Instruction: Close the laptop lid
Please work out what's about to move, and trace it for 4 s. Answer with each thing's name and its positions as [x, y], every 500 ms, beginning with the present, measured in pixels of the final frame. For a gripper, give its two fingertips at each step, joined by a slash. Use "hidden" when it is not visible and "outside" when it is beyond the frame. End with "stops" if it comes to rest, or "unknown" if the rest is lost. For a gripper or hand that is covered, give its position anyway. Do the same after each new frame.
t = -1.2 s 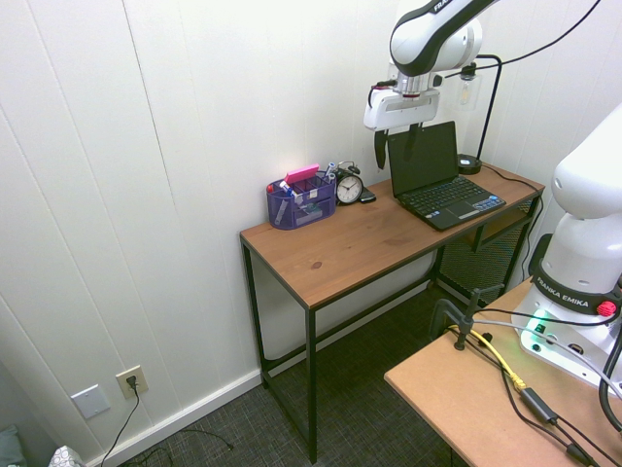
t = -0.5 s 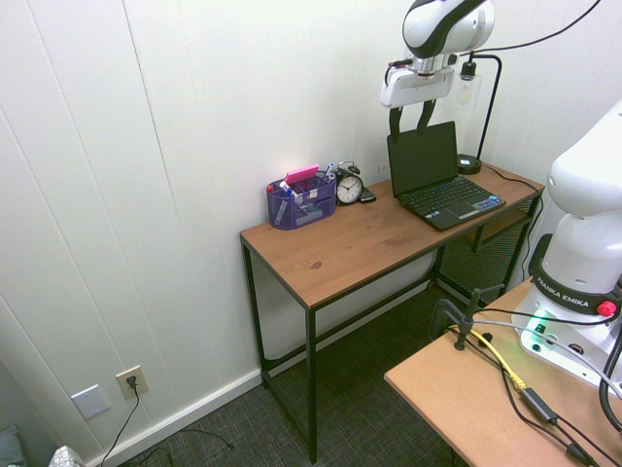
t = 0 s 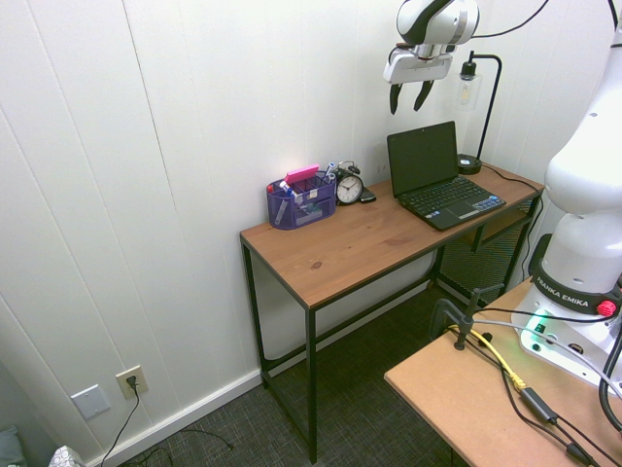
black laptop: [440, 178] [440, 178] [440, 178] [440, 178] [441, 178] [442, 178] [446, 182] [449, 189] [452, 200]
robot gripper: [393, 114]/[416, 110] [400, 117]/[422, 115] [405, 124]/[424, 122] [408, 133]/[422, 131] [417, 135]/[424, 133] [429, 136]/[432, 135] [443, 145]/[446, 144] [458, 163]/[460, 163] [471, 184]/[473, 184]

